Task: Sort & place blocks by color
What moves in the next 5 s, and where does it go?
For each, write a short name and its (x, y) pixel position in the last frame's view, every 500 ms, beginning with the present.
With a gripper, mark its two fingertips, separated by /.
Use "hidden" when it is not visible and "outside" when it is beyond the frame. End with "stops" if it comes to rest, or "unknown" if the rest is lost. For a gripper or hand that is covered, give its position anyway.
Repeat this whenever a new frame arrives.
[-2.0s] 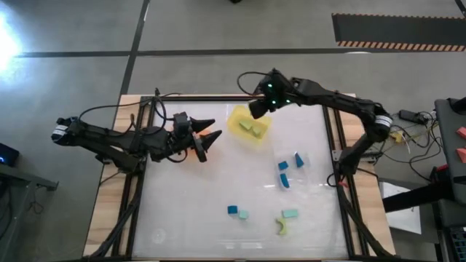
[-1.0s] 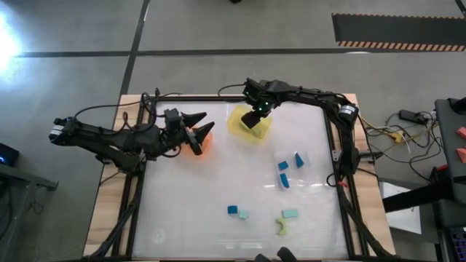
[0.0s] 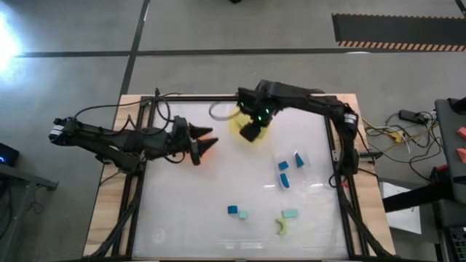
blue cube: (232, 210) (232, 210) (232, 210) (232, 210) (232, 210) (232, 210) (232, 210) (232, 210) (232, 209) (232, 193) (235, 164)
robot's left gripper: (213, 129)/(218, 138) (215, 152)/(217, 162) (219, 161)/(221, 171) (219, 187)/(220, 198) (225, 192)/(224, 206) (230, 198)/(230, 210) (233, 203)/(233, 215) (233, 204)/(233, 215) (231, 206)/(232, 212) (230, 197)/(230, 203) (234, 159)/(235, 165)
robot's right gripper: (253, 133)/(257, 128) (264, 162)/(269, 155) (268, 168)/(272, 161) (263, 169)/(265, 163) (263, 170)/(265, 163) (264, 170)/(266, 163) (264, 171)/(266, 164) (265, 171)/(266, 164) (265, 171)/(266, 164) (262, 170)/(263, 163) (255, 163)/(255, 155)

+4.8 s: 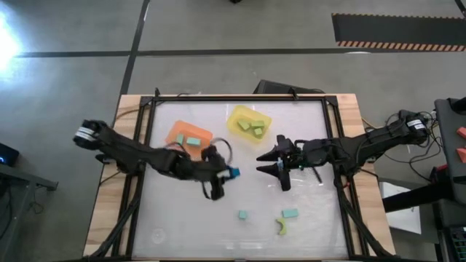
blue cube: (234, 172) (236, 152) (239, 149) (240, 148) (240, 146) (242, 147) (245, 148) hidden hidden hidden (294, 173)
robot's left gripper: (233, 172)/(234, 178) (235, 149)/(236, 155) (240, 146)/(241, 153) (240, 148)/(241, 155) (241, 144)/(241, 151) (241, 142)/(241, 155) (235, 143)/(236, 157) (235, 142)/(236, 155) (234, 142)/(236, 155) (233, 149)/(236, 160) (228, 168)/(231, 176)
robot's right gripper: (256, 168)/(256, 160) (258, 156)/(257, 146) (249, 152)/(248, 138) (238, 148)/(238, 135) (237, 148)/(236, 139) (236, 147)/(236, 140) (250, 155)/(251, 149) (295, 167)/(299, 163) (293, 172)/(297, 168) (288, 172)/(294, 166) (277, 169)/(281, 162)

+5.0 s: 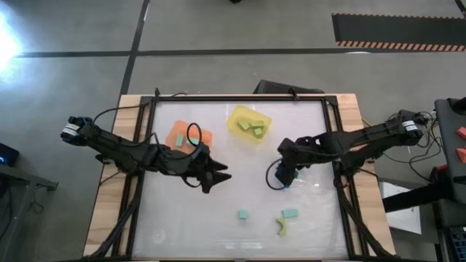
robot's left gripper: (228, 168)/(231, 176) (231, 198)/(237, 200) (236, 209)/(247, 213) (238, 208)/(249, 211) (236, 208)/(247, 211) (236, 211)/(247, 214) (238, 212)/(248, 215) (234, 211)/(243, 214) (231, 208)/(236, 210) (211, 166)/(215, 169) (181, 130)/(185, 133)
robot's right gripper: (277, 169)/(281, 162) (276, 172)/(280, 163) (276, 170)/(280, 162) (277, 170)/(280, 162) (277, 170)/(280, 162) (277, 170)/(280, 162) (277, 170)/(280, 162) (277, 170)/(280, 162) (276, 170)/(279, 162) (266, 153)/(269, 149) (263, 135)/(265, 133)

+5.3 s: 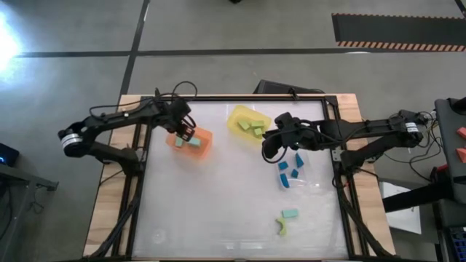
robot's left gripper: (180, 129)/(184, 131) (179, 127)/(185, 131) (183, 126)/(190, 130) (194, 110)/(200, 113) (190, 102)/(196, 105) (192, 104)/(198, 106) (194, 105)/(200, 108) (195, 103)/(200, 106) (195, 101)/(201, 104) stops
robot's right gripper: (263, 135)/(265, 133) (263, 135)/(265, 133) (261, 152)/(264, 151) (287, 213)/(288, 210) (288, 230)/(289, 222) (284, 230)/(291, 225) (280, 228)/(287, 224) (276, 226)/(283, 222) (279, 224)/(281, 223) (282, 222)/(283, 221) (275, 205)/(277, 204)

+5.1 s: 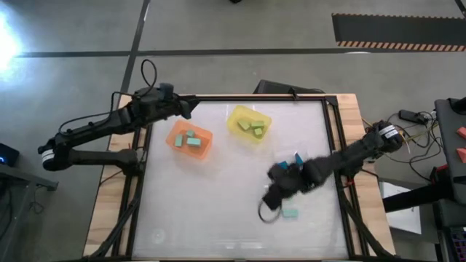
robot's left gripper: (196, 97)/(201, 99) (197, 95)/(202, 97) (198, 94)/(203, 95) (193, 88)/(198, 88) (190, 85)/(196, 85) (190, 85)/(196, 85) (194, 88)/(199, 89) (196, 90)/(201, 91) (199, 94)/(204, 96) stops
robot's right gripper: (272, 193)/(274, 192) (256, 133)/(258, 132) (244, 109)/(245, 108) (244, 115)/(245, 113) (244, 115)/(246, 112) (244, 120)/(246, 118) (257, 146)/(259, 144) (278, 190)/(278, 182) (292, 216)/(290, 206) stops

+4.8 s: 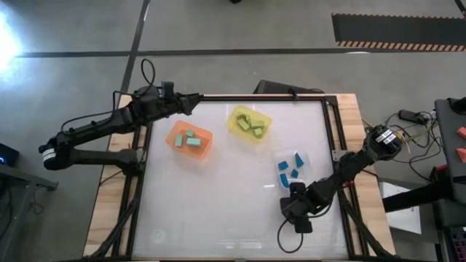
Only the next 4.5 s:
blue cube: (294, 173) (294, 173) (295, 173) hidden hidden (300, 189) (299, 188) (299, 186) (300, 189) (300, 190)
blue rectangular block: (283, 165) (283, 165) (284, 168) (286, 174) (286, 174) (287, 175) (287, 175) (287, 174) (287, 177) (287, 178)
blue triangular block: (299, 161) (299, 161) (302, 167) (306, 177) (307, 180) (308, 182) (307, 183) (306, 184) stops
blue half-round block: (285, 180) (285, 180) (286, 182) (287, 184) (288, 185) (289, 186) stops
robot's right gripper: (294, 218)/(292, 209) (291, 217)/(290, 207) (292, 219)/(291, 210) (293, 218)/(292, 208) (295, 221)/(294, 212) (296, 219)/(296, 210) (294, 218)/(293, 209) (292, 222)/(292, 213) (296, 220)/(296, 211) (301, 235)/(302, 225)

